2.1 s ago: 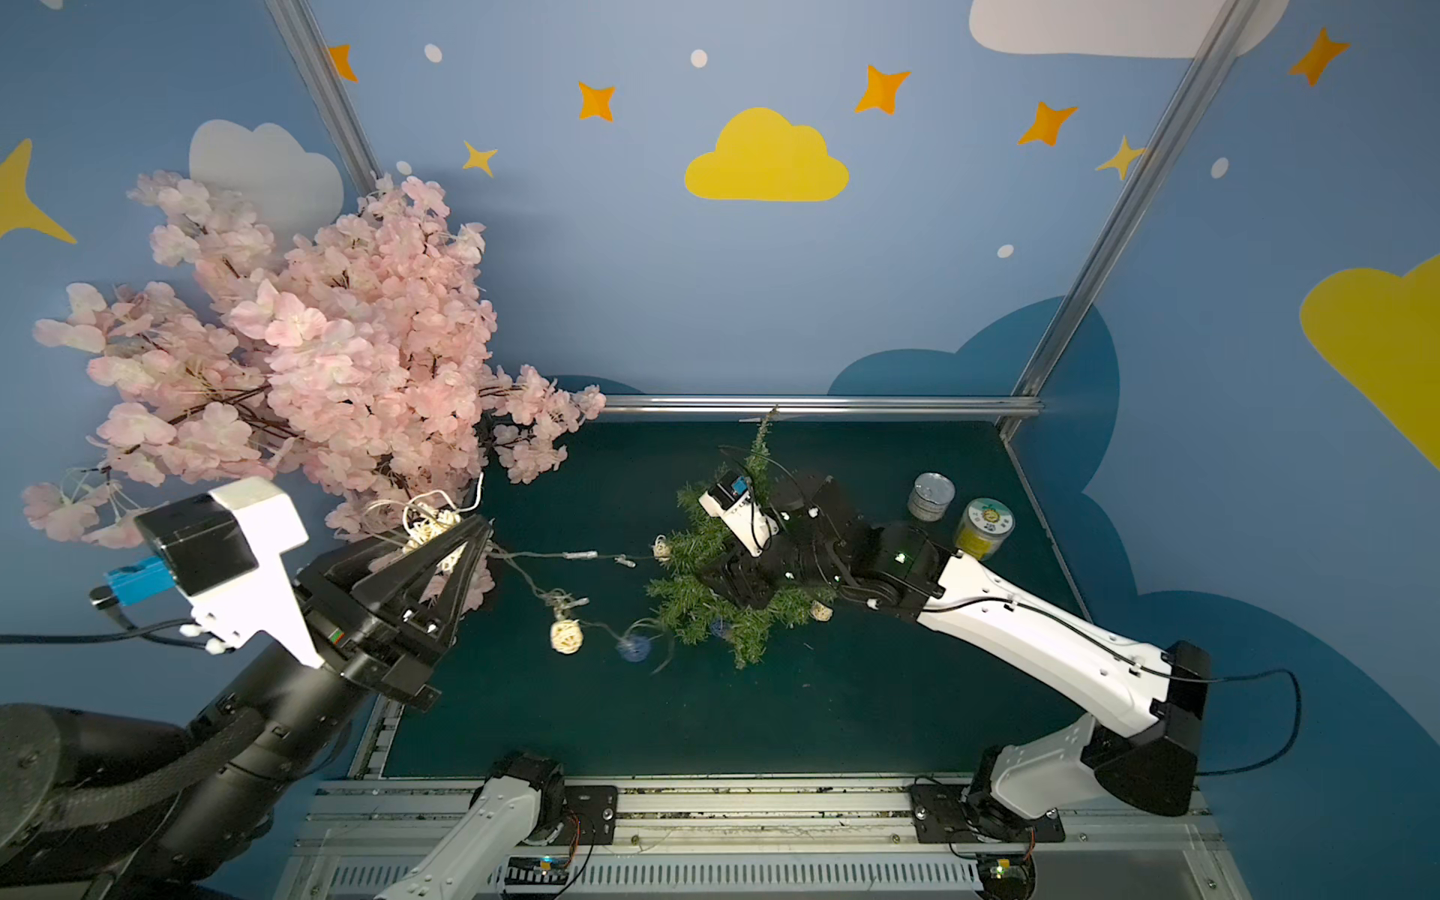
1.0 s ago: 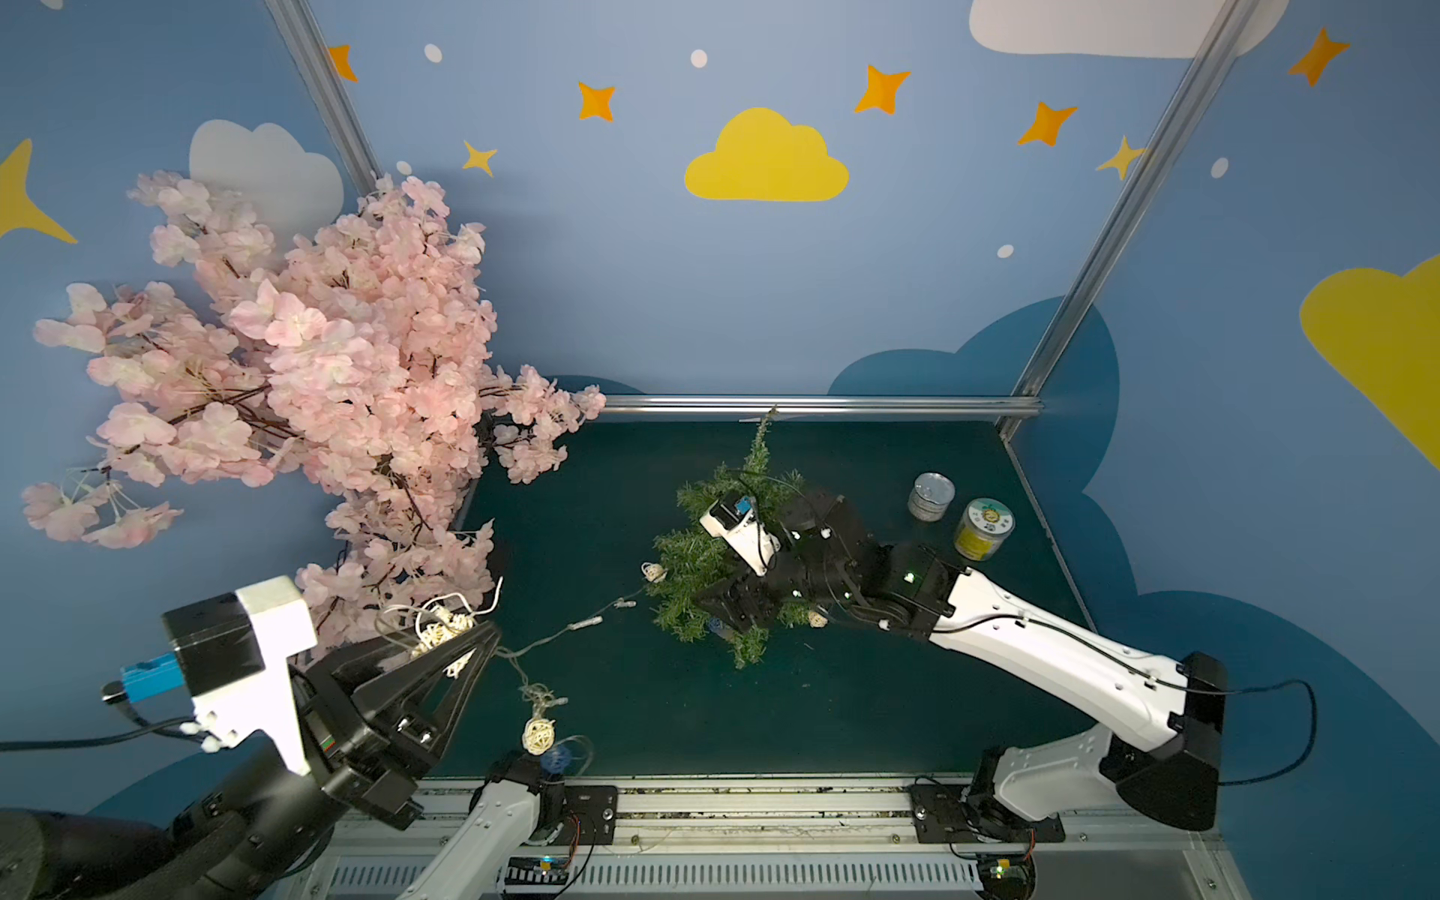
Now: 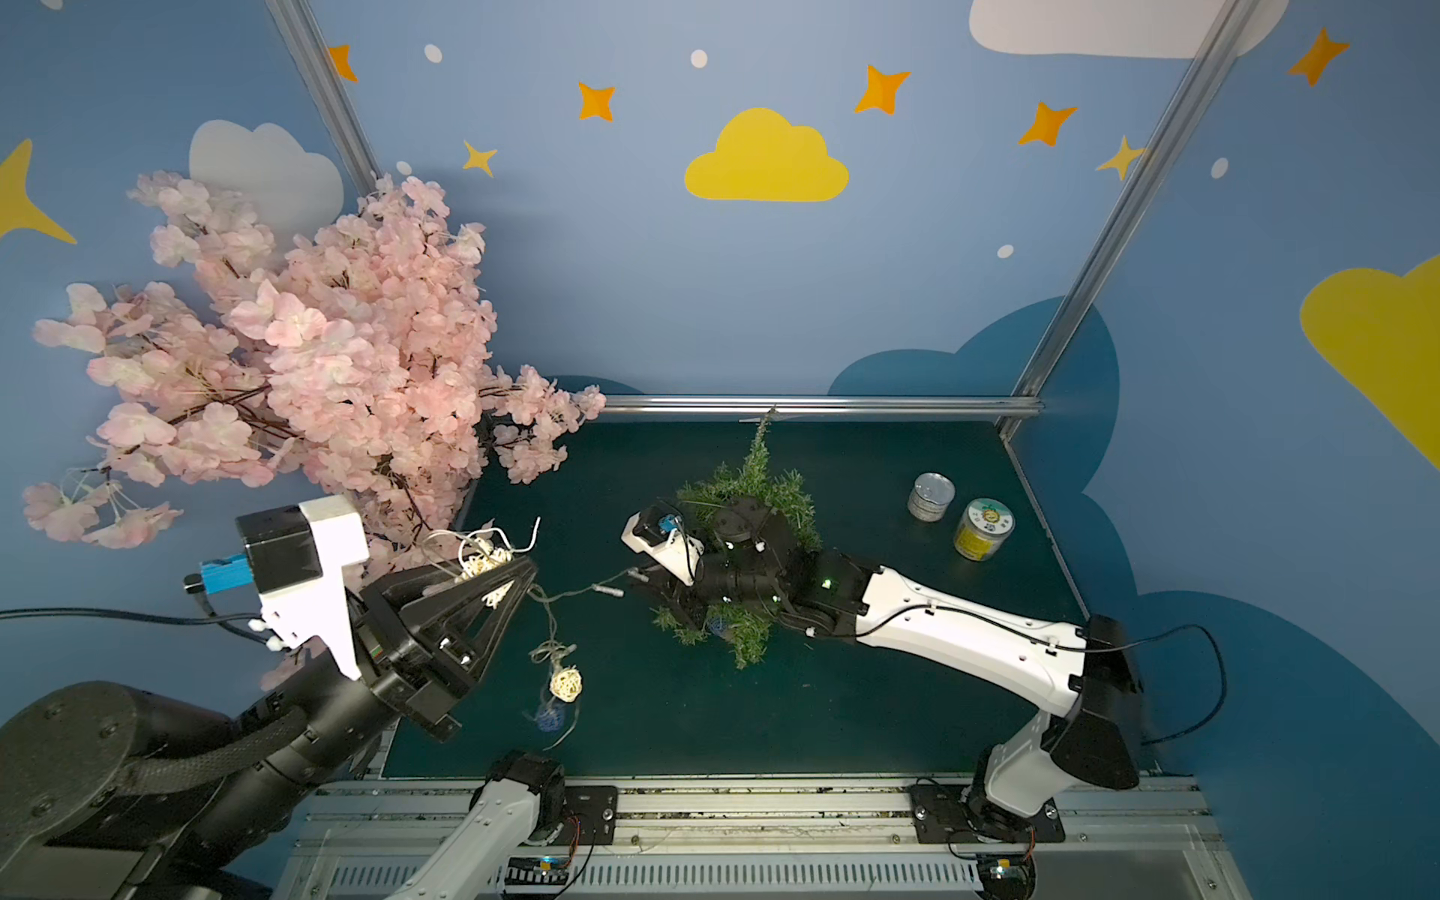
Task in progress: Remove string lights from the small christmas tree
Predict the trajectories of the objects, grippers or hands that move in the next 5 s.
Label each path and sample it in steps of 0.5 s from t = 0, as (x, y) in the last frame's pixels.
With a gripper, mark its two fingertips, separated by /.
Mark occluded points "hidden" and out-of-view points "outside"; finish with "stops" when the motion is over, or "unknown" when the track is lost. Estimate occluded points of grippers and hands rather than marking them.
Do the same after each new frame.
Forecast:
string lights with rattan balls: (585, 617) (638, 636) (691, 655) (702, 661) (716, 661) stops
small green christmas tree: (740, 549) (740, 549) (740, 549) (740, 549) (740, 549) (743, 549) (742, 542) (729, 516) stops
left gripper: (536, 567)/(529, 558) (558, 568)/(557, 550) (580, 569)/(585, 542) (628, 596)/(632, 567) (662, 601)/(666, 576) (683, 606)/(684, 581) (699, 610)/(697, 585) (696, 611)/(696, 586) (704, 604)/(701, 580) (720, 599)/(716, 576) (721, 597)/(716, 575)
right gripper: (628, 578)/(632, 569) (633, 609)/(637, 601) (639, 639)/(641, 632) (682, 657)/(684, 650) (740, 664)/(742, 657) (740, 669)/(745, 658) (736, 667)/(743, 653) (726, 648)/(733, 633) (749, 660)/(756, 645) (745, 662)/(751, 649) (734, 659)/(738, 648)

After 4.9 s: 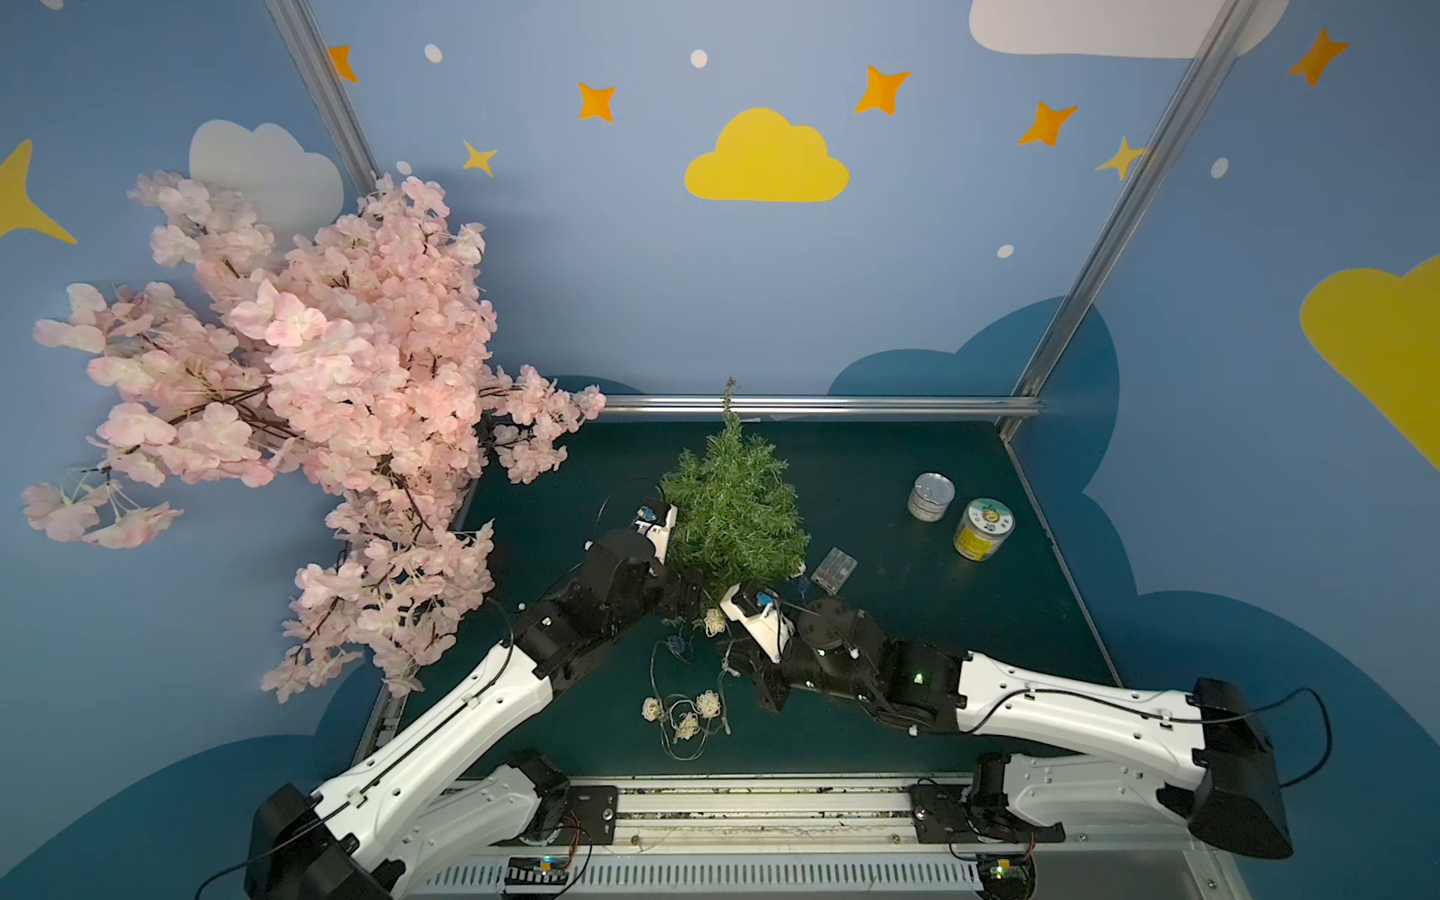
left gripper: (722, 601)/(718, 578) (716, 583)/(710, 561) (713, 585)/(708, 563) (717, 607)/(714, 584) (716, 615)/(714, 594) (712, 612)/(709, 594) (690, 594)/(685, 582) (698, 613)/(695, 603) (708, 618)/(706, 611) (701, 608)/(699, 601) (684, 597)/(682, 590)
right gripper: (727, 657)/(731, 646) (761, 668)/(765, 659) (777, 671)/(781, 662) (752, 660)/(755, 652) (700, 649)/(703, 642) (679, 642)/(682, 635) (681, 647)/(683, 640) (683, 632)/(686, 625) (681, 621)/(683, 614) (695, 629)/(697, 620) (722, 661)/(733, 649)

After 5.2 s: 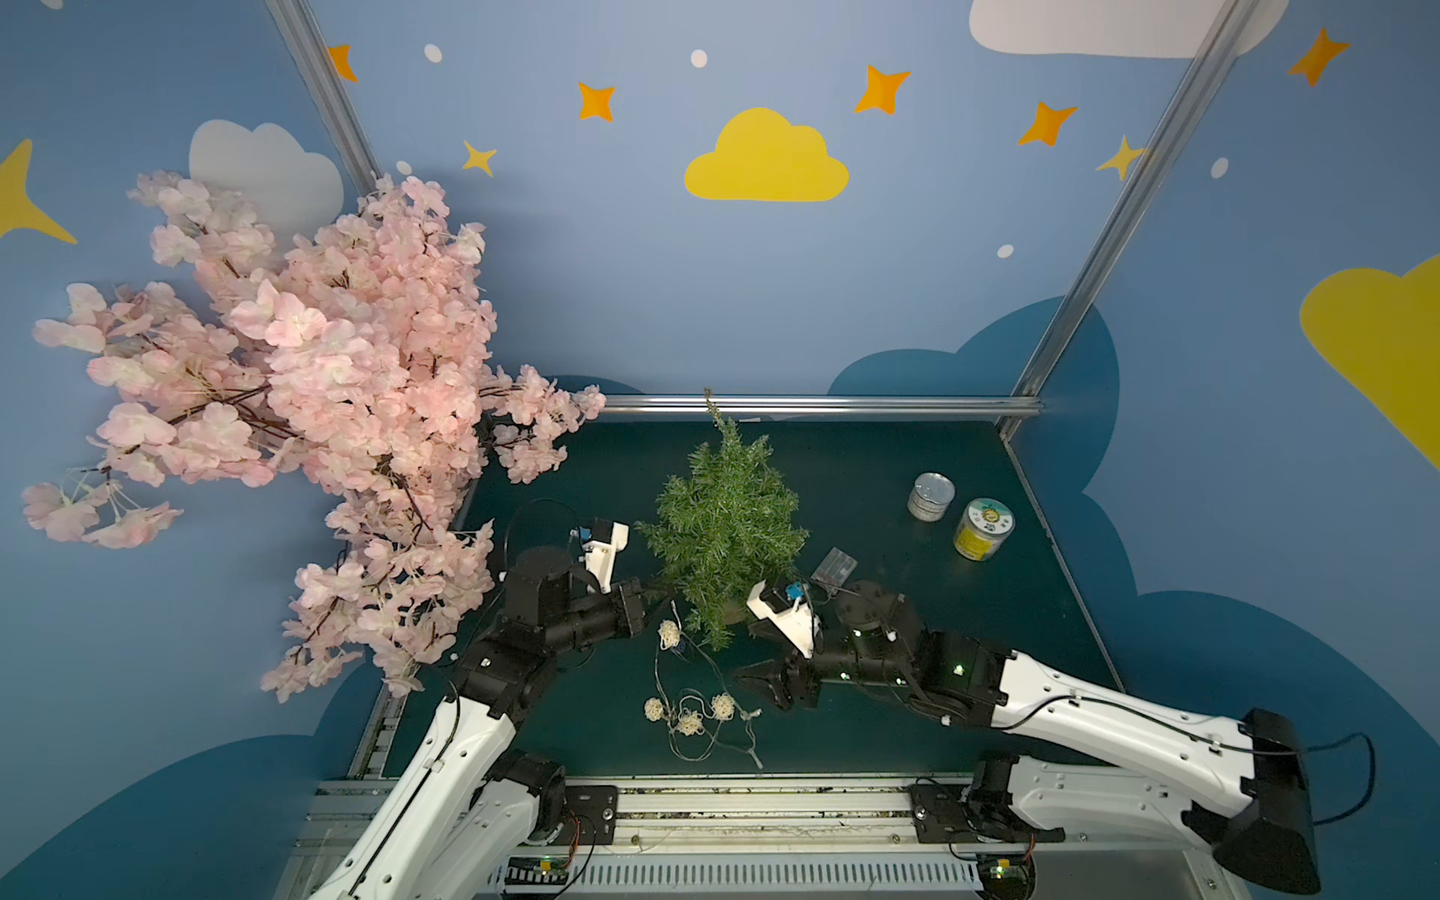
string lights with rattan balls: (711, 666) (708, 663) (704, 664) (707, 674) (715, 682) (730, 686) (734, 681) (737, 676) (740, 671) stops
left gripper: (677, 594)/(675, 587) (660, 586)/(657, 579) (655, 601)/(652, 594) (678, 641)/(676, 635) (727, 668)/(727, 662) (770, 653)/(770, 646) (759, 638)/(756, 631) (761, 627)/(758, 621) (763, 617)/(760, 610) (747, 615)/(742, 600) (728, 619)/(721, 599)
right gripper: (731, 675)/(747, 661) (739, 662)/(757, 650) (746, 637)/(759, 624) (732, 613)/(743, 602) (728, 610)/(739, 598) (742, 610)/(751, 596) (766, 612)/(777, 594) (758, 627)/(767, 610) (750, 642)/(757, 627) (759, 632)/(764, 625) (790, 630)/(794, 623)

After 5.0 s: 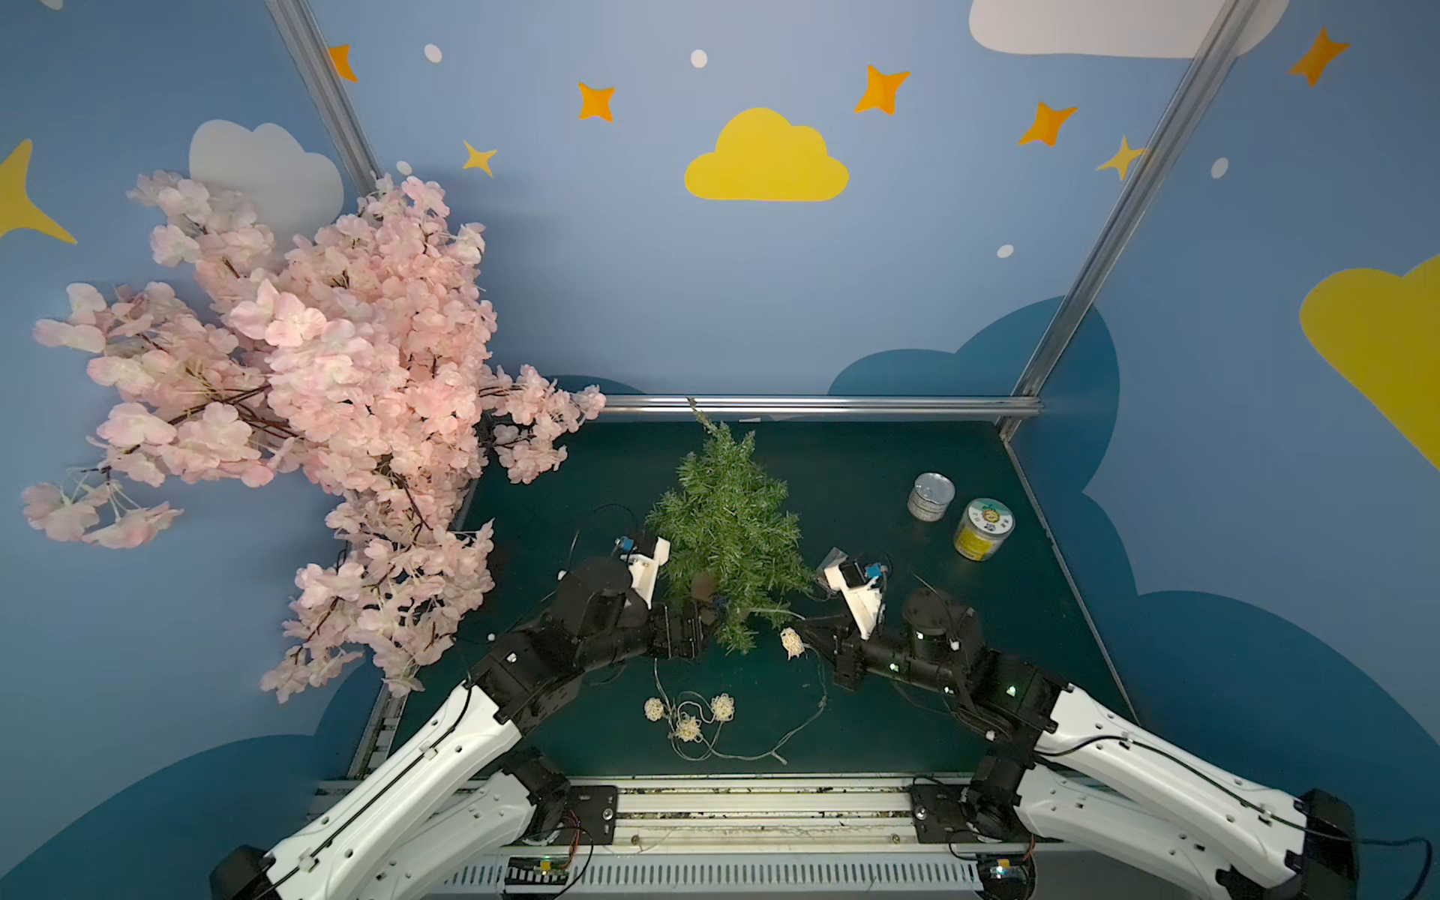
string lights with rattan balls: (749, 666) (747, 672) (756, 666) (762, 659) (771, 647) (785, 629) (810, 600) (813, 607) (814, 617) (825, 608) (836, 603)
right gripper: (792, 630)/(796, 623) (784, 666)/(789, 659) (810, 639)/(814, 632) (827, 617)/(831, 610) (843, 579)/(848, 571) (867, 543)/(872, 534) (915, 504)/(920, 497) (913, 531)/(917, 524) (909, 578)/(914, 569) (941, 561)/(945, 552) (967, 564)/(972, 555)

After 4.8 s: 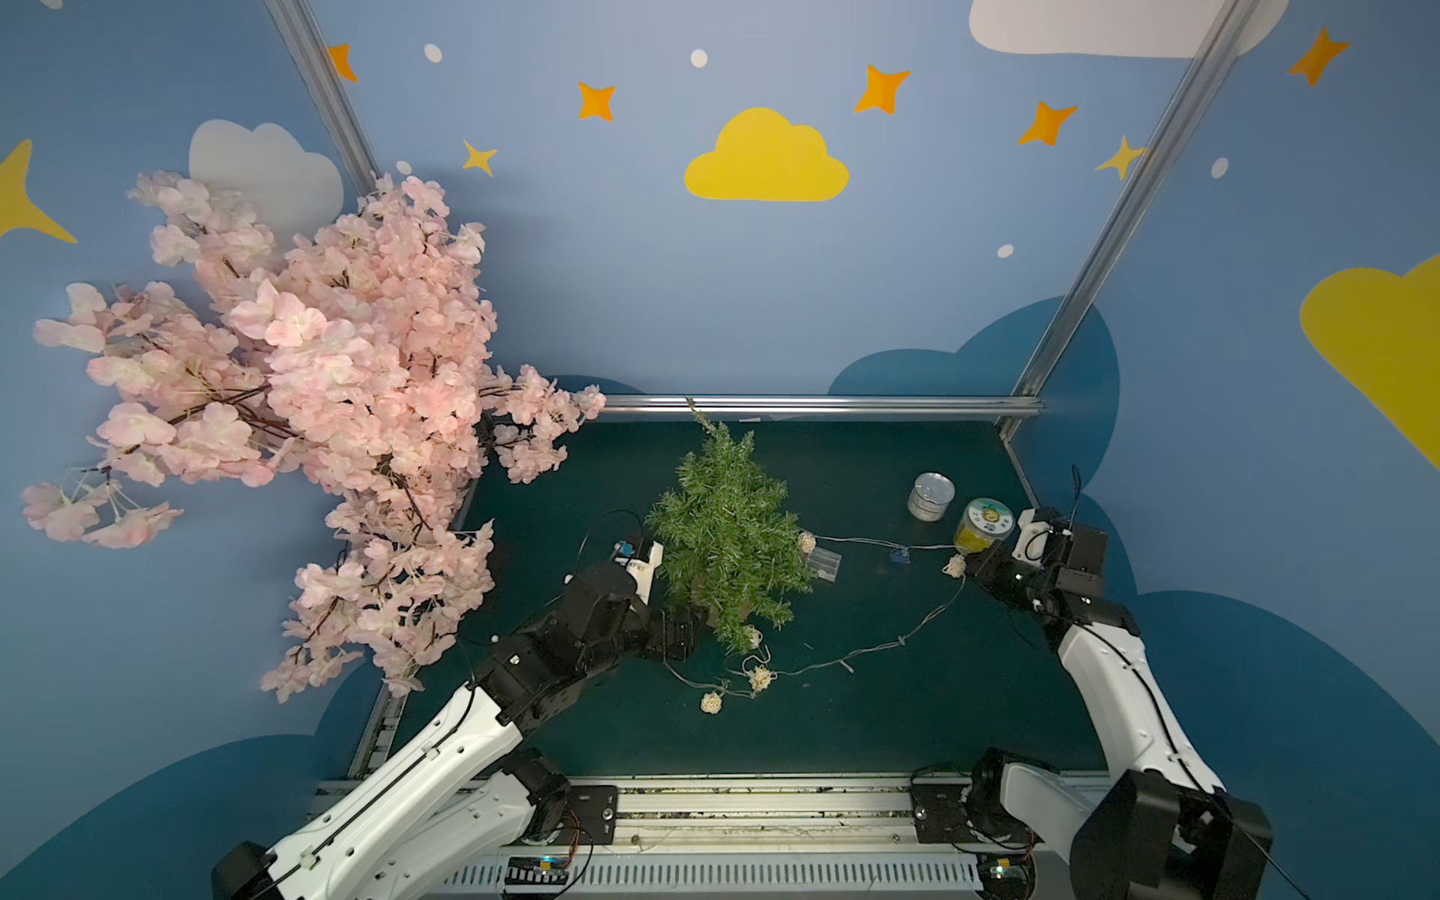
right gripper: (965, 565)/(970, 556) (970, 562)/(974, 553) (899, 581)/(899, 561) (828, 582)/(828, 561) (789, 572)/(789, 553) (789, 558)/(789, 540) (783, 551)/(783, 533) (791, 540)/(792, 523) (790, 547)/(790, 529) (792, 565)/(790, 544) (792, 569)/(790, 549)

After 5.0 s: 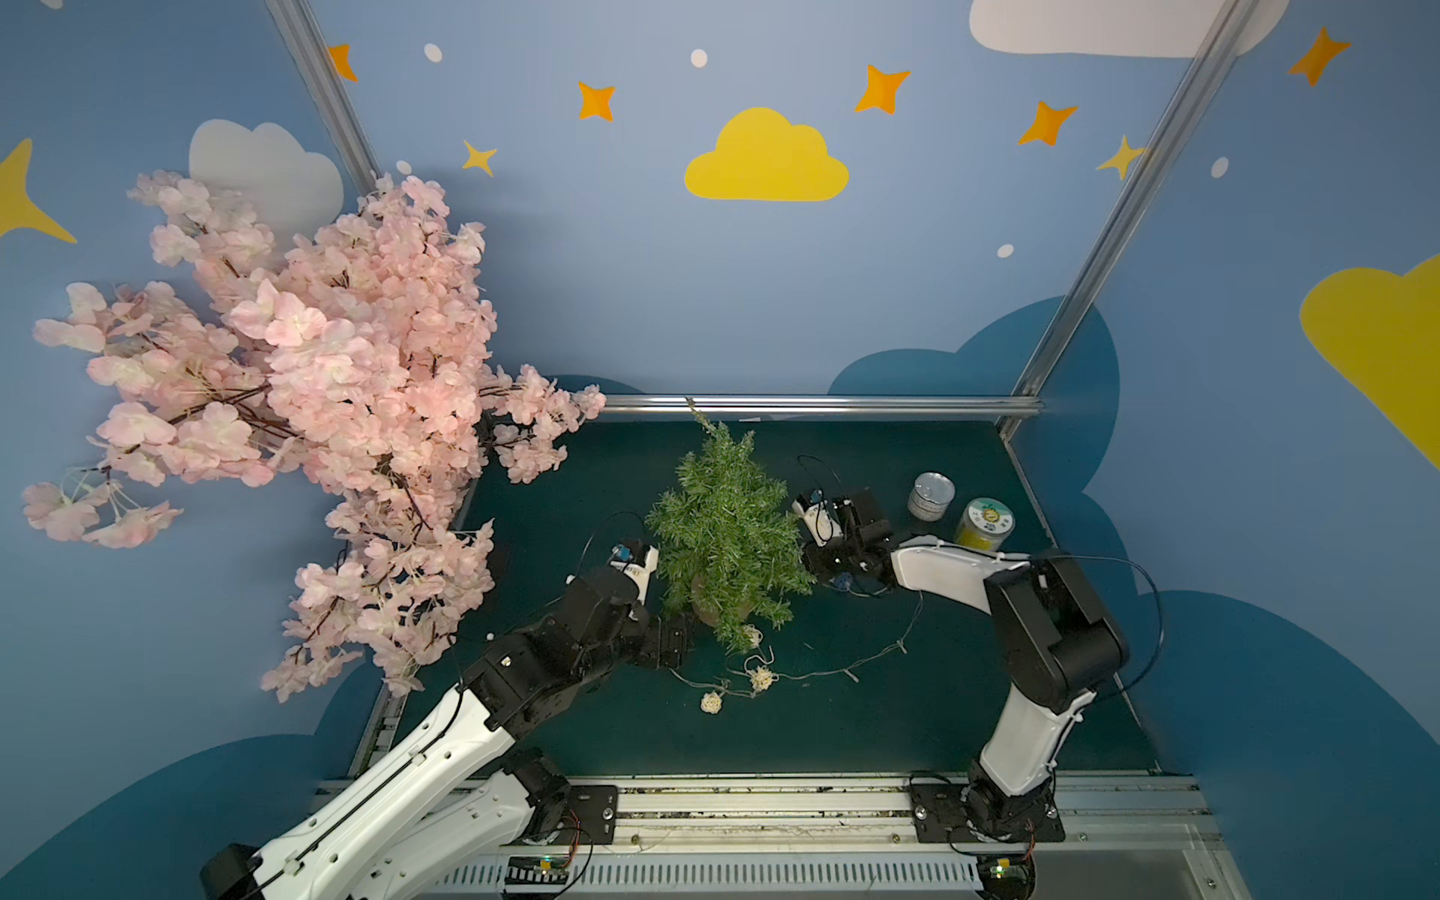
string lights with rattan balls: (817, 619) (817, 619) (817, 619) (817, 619) (813, 613) (812, 603) (818, 595) (829, 592) (855, 588) (856, 598) (849, 609)
right gripper: (792, 569)/(790, 549) (793, 569)/(790, 550) (794, 569)/(790, 551) (783, 558)/(781, 544) (792, 541)/(791, 531) (816, 509)/(818, 500) (839, 484)/(842, 477) (875, 475)/(877, 468) (938, 468)/(940, 460) (928, 472)/(931, 463) (898, 492)/(901, 483)

